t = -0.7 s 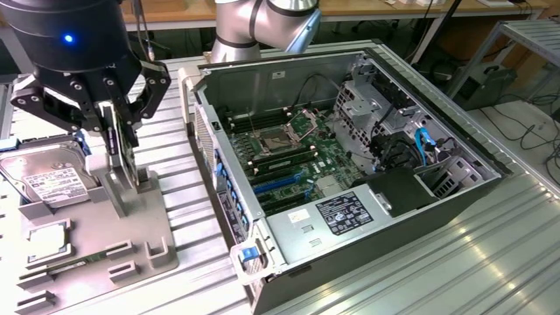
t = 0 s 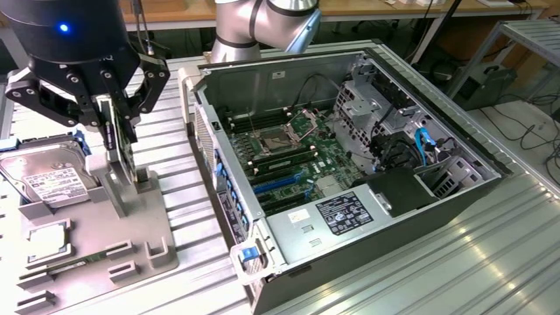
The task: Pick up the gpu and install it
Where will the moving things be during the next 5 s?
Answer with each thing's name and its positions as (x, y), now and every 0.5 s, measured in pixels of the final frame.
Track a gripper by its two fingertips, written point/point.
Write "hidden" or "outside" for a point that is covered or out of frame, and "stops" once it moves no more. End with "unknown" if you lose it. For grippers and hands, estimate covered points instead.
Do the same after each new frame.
graphics card: (121, 141) (125, 141) (130, 140) (138, 139) (145, 137) (151, 135) (157, 134) (162, 133) (168, 132) (173, 131) (176, 130)
gripper: (130, 138)/(113, 142) (131, 138)/(114, 142) (139, 137)/(123, 140) (146, 135)/(129, 139) (151, 134)/(135, 138) (158, 133)/(142, 136) (163, 132)/(147, 135) (168, 131)/(152, 134) (172, 130)/(157, 133) (177, 129)/(162, 132) (181, 128)/(166, 132)

